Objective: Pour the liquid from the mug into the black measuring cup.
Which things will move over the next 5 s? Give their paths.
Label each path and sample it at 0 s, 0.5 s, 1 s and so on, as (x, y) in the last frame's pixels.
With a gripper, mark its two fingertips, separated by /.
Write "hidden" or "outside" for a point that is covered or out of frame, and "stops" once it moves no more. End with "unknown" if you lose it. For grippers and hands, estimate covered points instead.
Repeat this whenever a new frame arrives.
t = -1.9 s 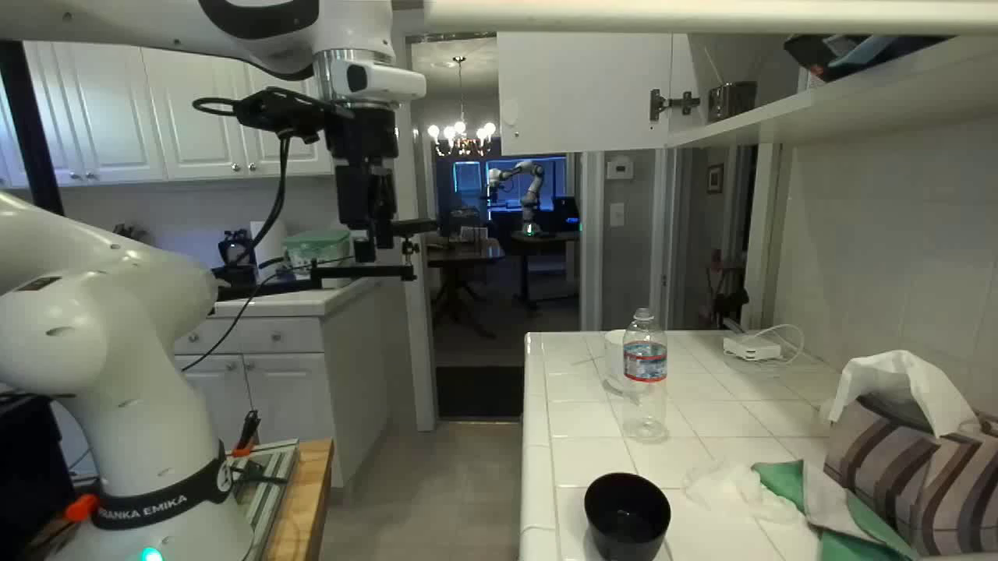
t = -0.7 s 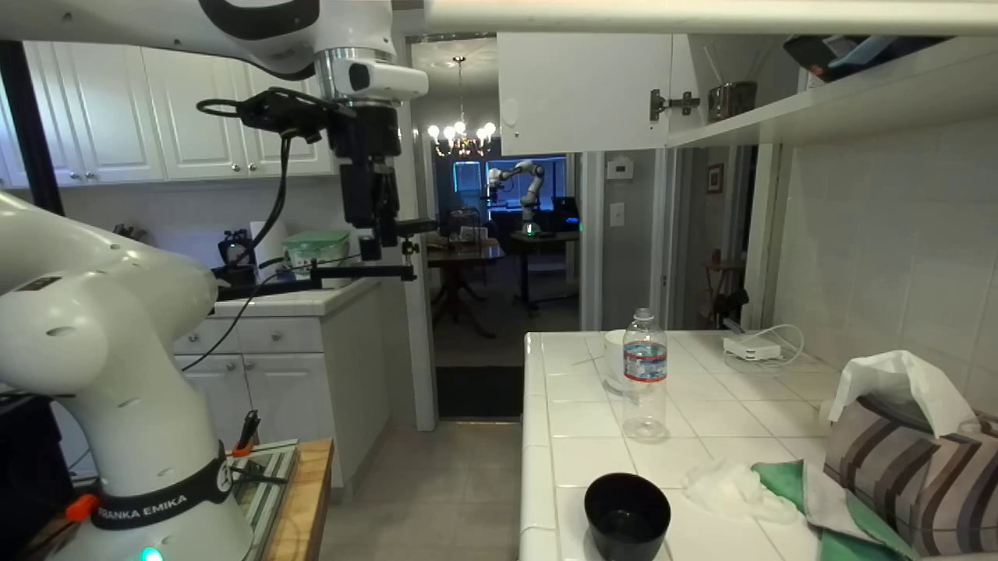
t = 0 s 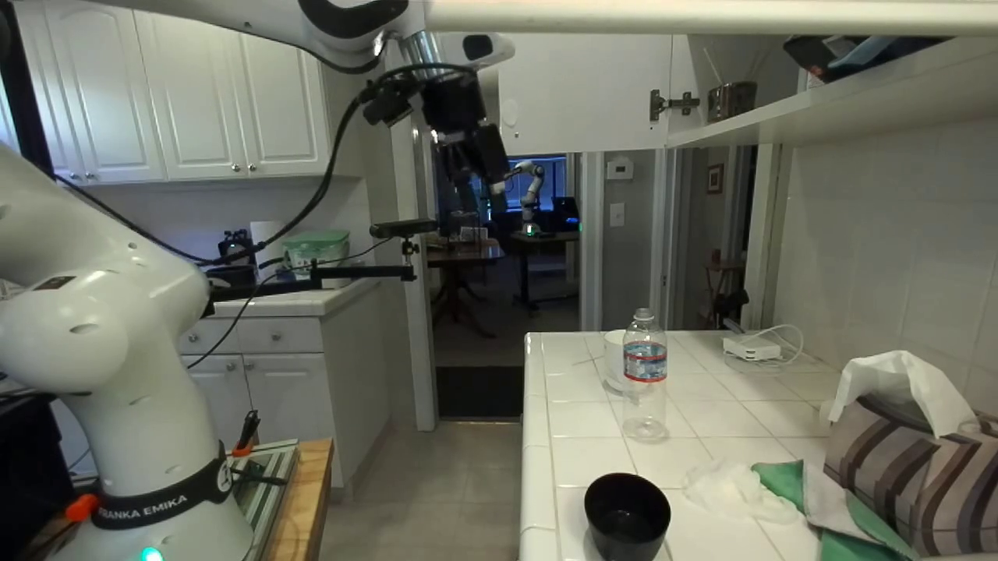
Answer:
gripper: (501, 212)/(474, 211) (570, 183)/(522, 193) (587, 181)/(537, 193) (628, 186)/(570, 203) (650, 217)/(596, 232) (640, 260)/(589, 269) (649, 284)/(596, 292) (647, 299)/(596, 306) (639, 349)/(590, 351) (650, 343)/(601, 347) (664, 350)/(616, 353)

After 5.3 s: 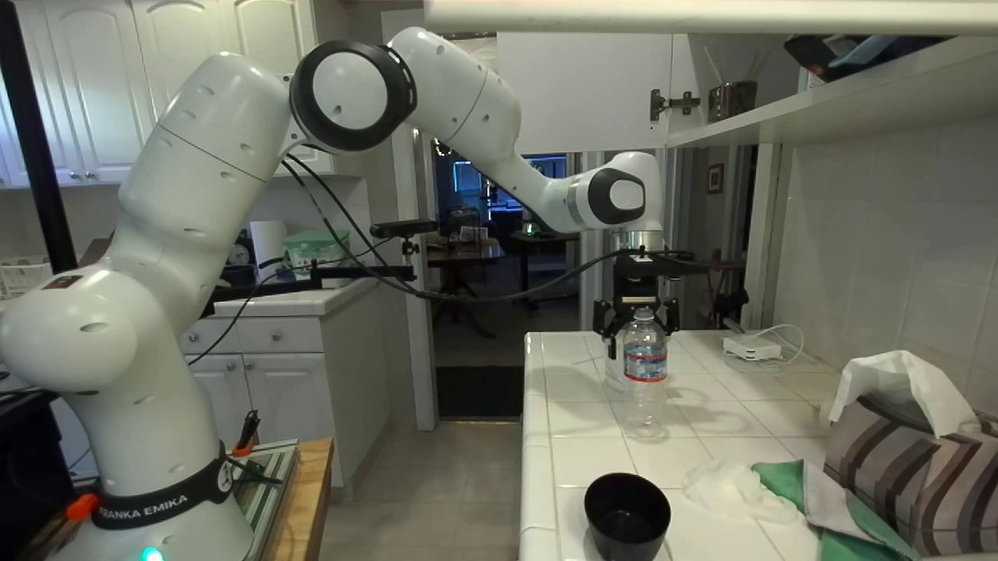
white mug with logo: (628, 360) (628, 360) (628, 360) (628, 360) (628, 360) (628, 360) (628, 360) (628, 360) (626, 357) (624, 346) (622, 335)
gripper: (660, 357)/(615, 359) (656, 365)/(615, 366) (644, 375)/(624, 375) (649, 371)/(616, 371) (640, 372)/(608, 372) (638, 368)/(602, 367) (631, 365)/(611, 364) (629, 359)/(614, 358) (624, 359)/(615, 358) (617, 357)/(608, 356) (612, 347)/(603, 346)

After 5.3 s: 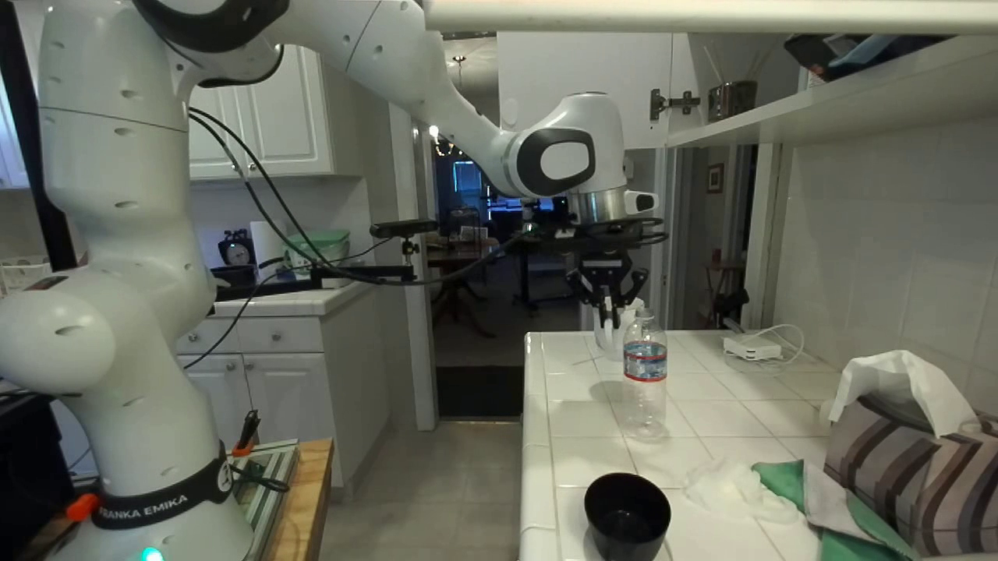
white mug with logo: (621, 327) (624, 306) (628, 285) (631, 267) (623, 293) (615, 320) (607, 361) (599, 406) (604, 420) (642, 463) (678, 484)
gripper: (616, 328)/(607, 327) (631, 302)/(621, 302) (641, 273)/(631, 274) (629, 256)/(618, 256) (623, 252)/(611, 252) (600, 296)/(589, 294) (586, 353)/(573, 350) (598, 394)/(583, 392) (602, 408)/(587, 405) (643, 433)/(623, 431) (685, 447)/(662, 447)

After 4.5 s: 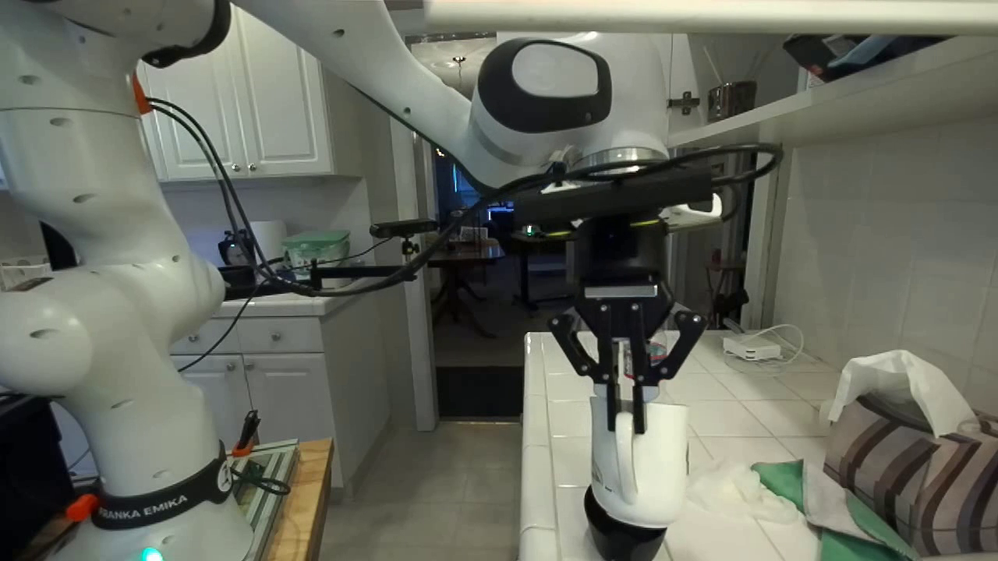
white mug with logo: (639, 461) (678, 483) (686, 497) (674, 495) (660, 492) (643, 488) (638, 488) (644, 487) (649, 482) (655, 476) (656, 468)
gripper: (639, 432)/(620, 430) (683, 445)/(660, 445) (689, 454)/(666, 454) (679, 447)/(656, 448) (665, 439)/(643, 440) (641, 423)/(620, 424) (636, 428)/(615, 429) (651, 415)/(631, 417) (658, 395)/(637, 398) stops

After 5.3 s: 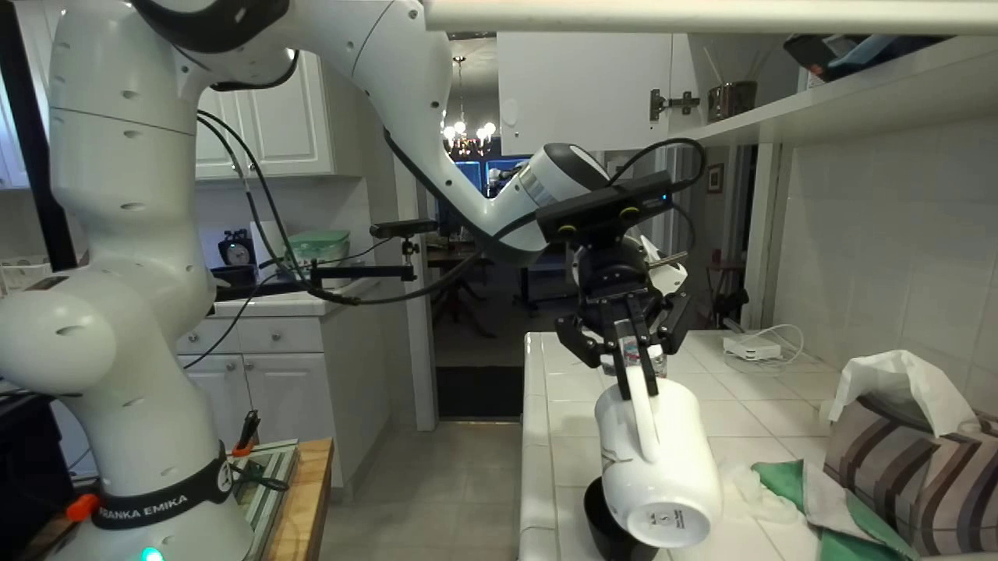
white mug with logo: (656, 463) (658, 449) (660, 435) (661, 422) (660, 414) (656, 405) (649, 392) (644, 383) (644, 384) (648, 395) (634, 408)
gripper: (654, 385)/(634, 389) (653, 369)/(634, 373) (655, 358)/(636, 363) (654, 347)/(636, 351) (653, 341)/(635, 345) (651, 330)/(633, 334) (642, 318)/(625, 322) (633, 309)/(617, 313) (633, 313)/(617, 316) (642, 311)/(626, 315) (643, 344)/(624, 346)

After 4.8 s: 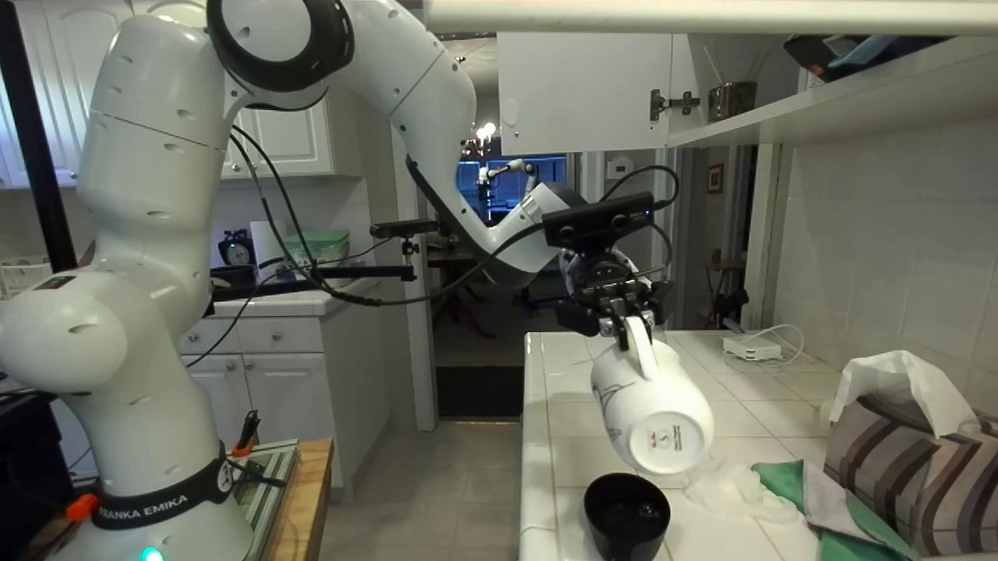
white mug with logo: (650, 405) (610, 412) (581, 387) (598, 355) (658, 349) (704, 372) (705, 401) (707, 407) (709, 408) stops
gripper: (648, 333)/(631, 336) (622, 351)/(603, 352) (578, 345)/(563, 343) (588, 325)/(576, 322) (642, 330)/(631, 327) (679, 361)/(669, 357) (674, 391)/(667, 387) (672, 405)/(665, 400) (676, 394)/(669, 390) (685, 398)/(676, 394) (692, 402)/(683, 397)

